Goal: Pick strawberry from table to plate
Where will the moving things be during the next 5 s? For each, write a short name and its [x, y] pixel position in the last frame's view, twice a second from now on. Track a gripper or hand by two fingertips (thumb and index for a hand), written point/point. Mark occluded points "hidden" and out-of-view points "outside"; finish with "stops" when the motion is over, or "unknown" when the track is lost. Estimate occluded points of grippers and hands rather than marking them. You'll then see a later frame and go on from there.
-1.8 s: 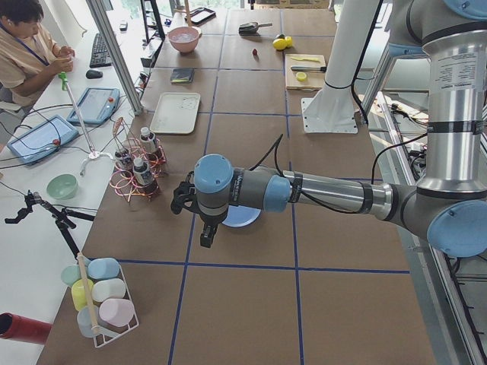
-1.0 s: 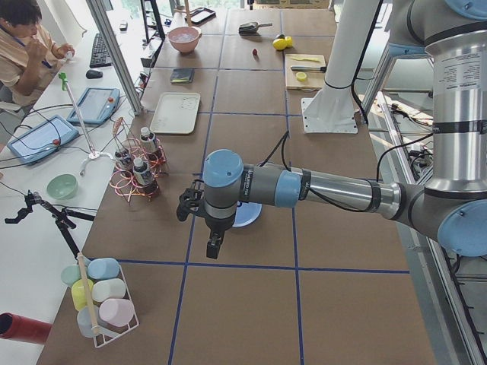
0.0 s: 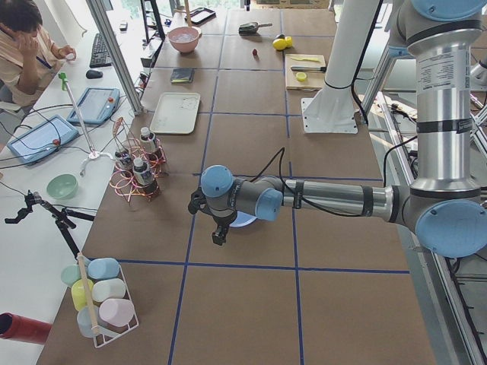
blue plate: [239, 211] [239, 207] [239, 203] [239, 199] [241, 199] [238, 161] [240, 125] [246, 106] [243, 107] stops
hand on the left: [30, 36]/[21, 32] [43, 44]/[38, 42] [56, 52]/[55, 52] [68, 59]/[72, 62] stops
robot's left gripper: [225, 241]/[235, 219] [231, 243]/[238, 222] [231, 239]/[238, 219] [232, 238]/[237, 223] [237, 225]/[237, 223] [231, 187]/[231, 186] [236, 144]/[236, 143] [246, 122]/[246, 122] [245, 123]/[245, 122] [247, 124]/[246, 123] [247, 123]/[247, 114]
robot's right gripper: [249, 16]/[247, 10] [249, 17]/[247, 12] [249, 16]/[247, 12] [249, 17]/[247, 12] [249, 16]/[247, 12] [250, 17]/[248, 12] [250, 17]/[248, 13] [250, 19]/[248, 16] [251, 20]/[248, 17] [251, 23]/[248, 20] [253, 35]/[250, 32]

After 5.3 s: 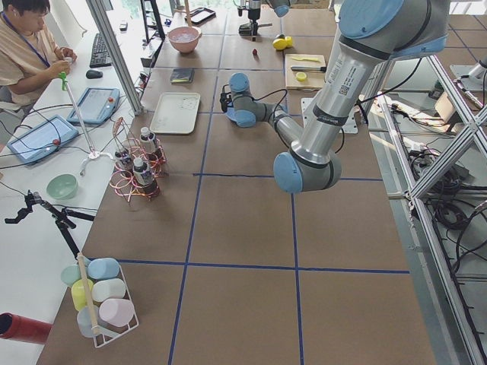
robot's right gripper: [254, 45]/[253, 40] [256, 54]/[256, 48] [257, 57]/[256, 51] [256, 59]/[255, 53] [255, 60]/[255, 56] [255, 60]/[255, 57] [255, 58]/[255, 56] [251, 66]/[251, 65] [249, 89]/[250, 88] [240, 108]/[242, 106] [243, 114]/[244, 112]

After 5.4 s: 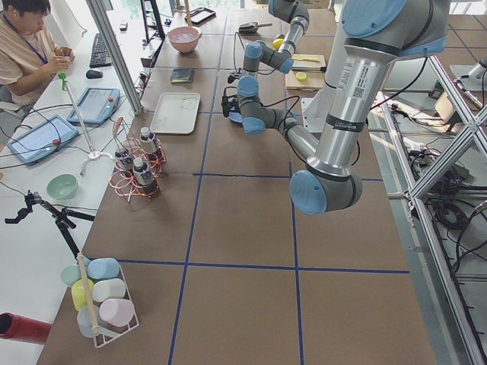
hand on the right: [66, 54]/[72, 56] [66, 53]/[72, 56] [66, 53]/[72, 55] [65, 52]/[72, 55] [65, 53]/[72, 55] [65, 53]/[73, 55] [75, 50]/[84, 52] [97, 42]/[106, 42] [119, 34]/[128, 33] [126, 28]/[134, 27] [117, 26]/[124, 24]
robot's left gripper: [245, 128]/[244, 111] [244, 129]/[243, 112] [244, 129]/[243, 112] [244, 129]/[243, 112] [245, 132]/[243, 114] [241, 147]/[242, 130] [227, 178]/[234, 160] [219, 215]/[232, 195] [227, 244]/[238, 220] [234, 253]/[242, 228] [237, 259]/[246, 233]
robot's right gripper: [243, 115]/[245, 112] [242, 115]/[244, 112] [242, 114]/[244, 112] [241, 114]/[245, 108] [243, 105]/[248, 98] [245, 71]/[249, 65] [243, 39]/[244, 33] [242, 17]/[240, 11] [250, 9]/[249, 4] stops

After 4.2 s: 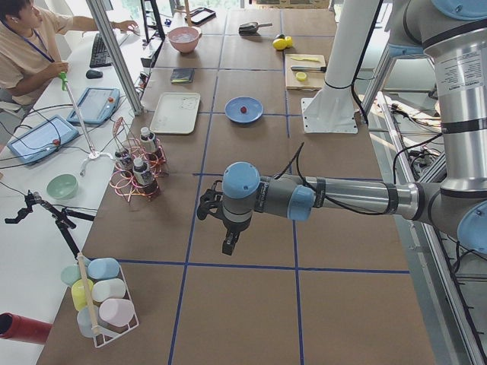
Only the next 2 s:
hand on the left: [65, 62]/[68, 65] [65, 62]/[68, 66] [62, 66]/[66, 74] [65, 69]/[69, 78] [80, 65]/[87, 64]
hand on the right: [130, 30]/[139, 29] [123, 26]/[130, 25] [93, 41]/[99, 40] [62, 60]/[68, 59] outside
robot's left gripper: [230, 250]/[239, 225] [239, 258]/[247, 232] [232, 258]/[241, 232] [226, 253]/[233, 227] [229, 257]/[235, 230]

